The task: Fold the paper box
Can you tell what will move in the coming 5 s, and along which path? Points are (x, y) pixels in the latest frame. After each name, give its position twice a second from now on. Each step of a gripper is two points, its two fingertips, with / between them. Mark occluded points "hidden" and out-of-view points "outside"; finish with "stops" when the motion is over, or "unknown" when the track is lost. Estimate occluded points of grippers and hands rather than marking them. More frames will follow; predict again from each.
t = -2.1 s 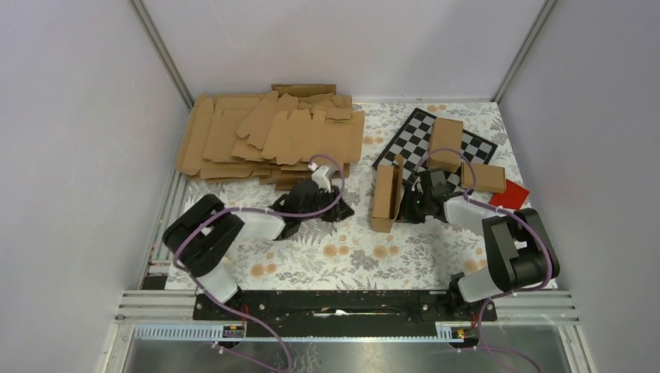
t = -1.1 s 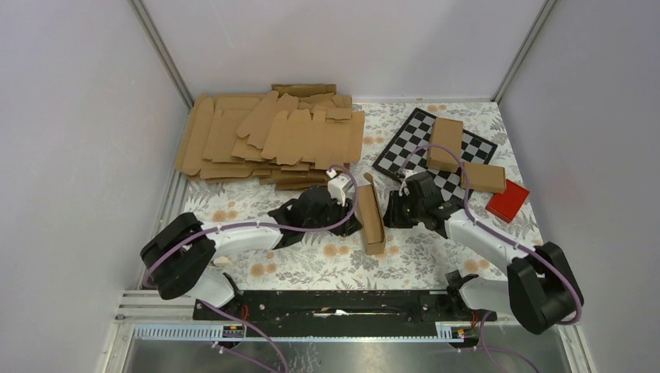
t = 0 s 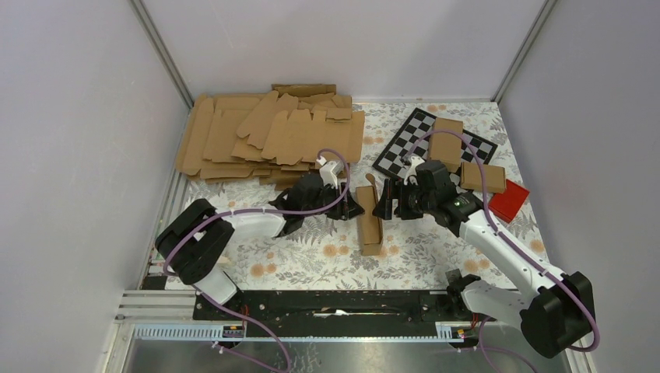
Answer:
brown folding paper box: (369, 219) (371, 222) (371, 226) (371, 226) (370, 227) (370, 227) (370, 227) (370, 227) (370, 227) (369, 230) (358, 236)
robot's left gripper: (356, 209)/(364, 210) (358, 209)/(365, 211) (357, 213)/(366, 215) (337, 192)/(350, 196) (329, 180)/(343, 187) (310, 181)/(334, 191) (310, 187)/(333, 198) (313, 187)/(335, 199) (315, 189)/(336, 201) stops
robot's right gripper: (373, 212)/(393, 211) (363, 227)/(386, 223) (362, 232)/(388, 227) (366, 234)/(384, 229) (362, 242)/(386, 231) (371, 223)/(398, 218) (362, 223)/(390, 222) (359, 225)/(388, 223) (362, 235)/(389, 231) (365, 237)/(380, 233) (359, 247)/(371, 240)

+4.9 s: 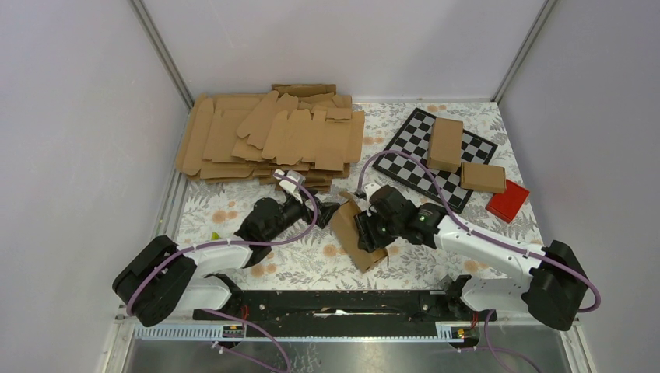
robot's left gripper: (318, 190)/(339, 203) (320, 189)/(341, 203) (329, 194)/(346, 211) (328, 190)/(338, 200) (336, 203)/(341, 210) (342, 205)/(342, 205) (344, 199)/(344, 199) (343, 203)/(343, 203) (340, 209)/(340, 210) stops
robot's right gripper: (359, 246)/(371, 239) (362, 250)/(373, 242) (361, 253)/(370, 244) (362, 252)/(372, 243) (363, 251)/(373, 242) (363, 250)/(374, 241) (365, 243)/(377, 233) (366, 244)/(378, 234) (365, 244)/(385, 229) (369, 241)/(396, 227) (396, 252)/(402, 251)

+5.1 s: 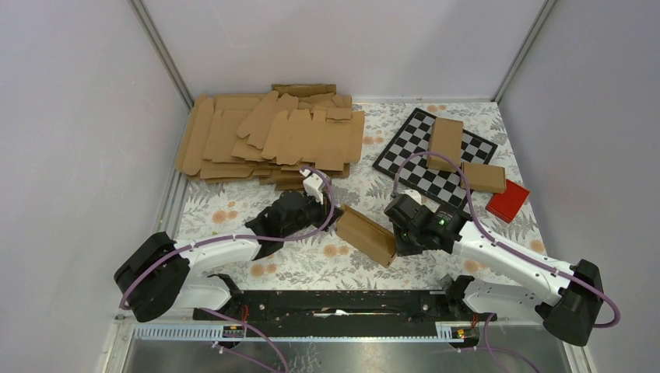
brown folding paper box: (366, 236) (366, 236) (366, 236) (369, 238) (372, 239) (372, 240) (371, 240) (371, 240) (370, 239) (366, 236) (360, 223)
robot's left gripper: (343, 211)/(343, 211) (343, 212)/(343, 212) (343, 213)/(343, 213) (346, 216)/(346, 216) (347, 217)/(347, 217) (347, 217)/(347, 217) (346, 217)/(346, 217) (345, 217)/(345, 217) (345, 217)/(345, 217) (342, 215)/(342, 215) (330, 204)/(331, 204)
robot's right gripper: (398, 251)/(400, 251) (392, 247)/(399, 247) (395, 248)/(399, 248) (394, 249)/(402, 250) (392, 242)/(408, 241) (406, 244)/(406, 244) (401, 248)/(401, 248) (402, 246)/(402, 246) (401, 245)/(401, 245) (396, 244)/(396, 244) (392, 216)/(392, 216)

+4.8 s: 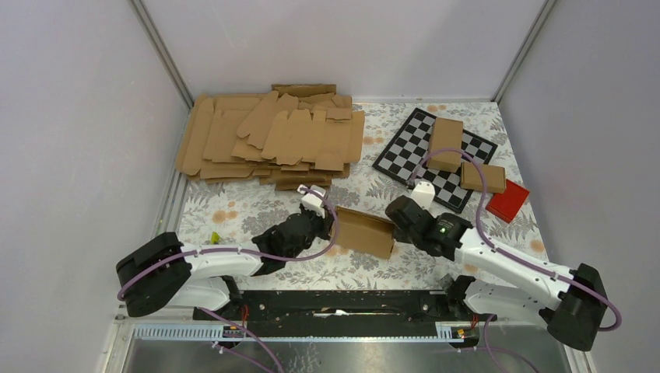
brown folding paper box: (363, 232) (354, 205) (355, 205) (357, 206) (363, 224) (361, 225) (361, 225) (361, 225) (360, 222) stops
robot's left gripper: (336, 212)/(336, 212) (326, 191)/(326, 191) (327, 192)/(327, 192) (328, 193)/(328, 193) (318, 198)/(335, 202) (322, 192)/(331, 194) (342, 186)/(342, 186) (339, 202)/(339, 202) stops
robot's right gripper: (397, 228)/(397, 228) (386, 198)/(386, 198) (365, 198)/(391, 193) (378, 183)/(392, 183) (389, 216)/(394, 216) (374, 203)/(385, 201) (372, 219)/(375, 218) (373, 229)/(376, 228) (378, 229)/(379, 229) (383, 227)/(383, 227) (388, 221)/(388, 221)

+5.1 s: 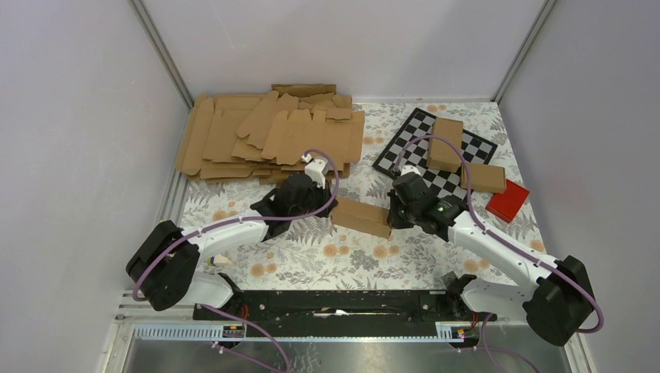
brown folding paper box: (362, 217) (363, 217) (363, 216) (363, 216) (377, 205) (413, 171) (450, 122) (476, 127) (492, 135) stops
closed brown cardboard box: (446, 144) (446, 144) (446, 144) (446, 144) (446, 144) (446, 144) (446, 144) (446, 144) (446, 144) (452, 144) (462, 144)
small closed brown cardboard box: (483, 177) (483, 177) (483, 177) (483, 177) (483, 177) (483, 177) (483, 177) (483, 177) (483, 177) (490, 178) (501, 180)
robot's left gripper: (337, 202)/(337, 202) (332, 201)/(335, 202) (300, 197)/(326, 203) (286, 201)/(313, 205) stops
robot's right gripper: (389, 220)/(389, 220) (363, 209)/(388, 197) (352, 214)/(370, 193) (352, 226)/(364, 203) (357, 211)/(363, 201) (408, 142)/(420, 135) (442, 113)/(456, 104) (413, 120)/(438, 110) (406, 135)/(413, 133) (442, 152)/(446, 152) (415, 166)/(443, 166)

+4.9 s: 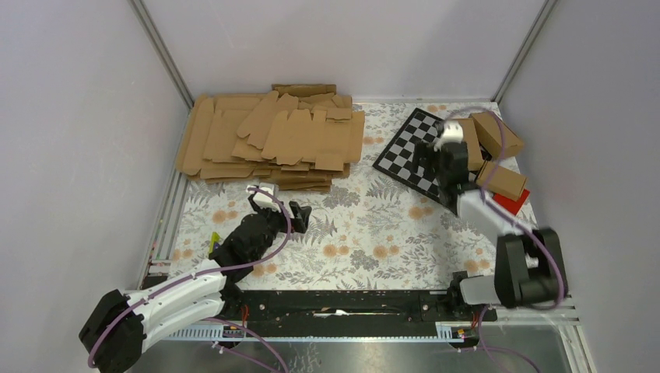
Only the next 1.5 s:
robot's left gripper: (282, 202)/(309, 206) (257, 186)/(288, 187) (224, 190)/(253, 186) (226, 184)/(254, 180)
robot's right gripper: (414, 158)/(442, 158) (422, 180)/(450, 179) (435, 179)/(463, 184) (437, 178)/(464, 183)

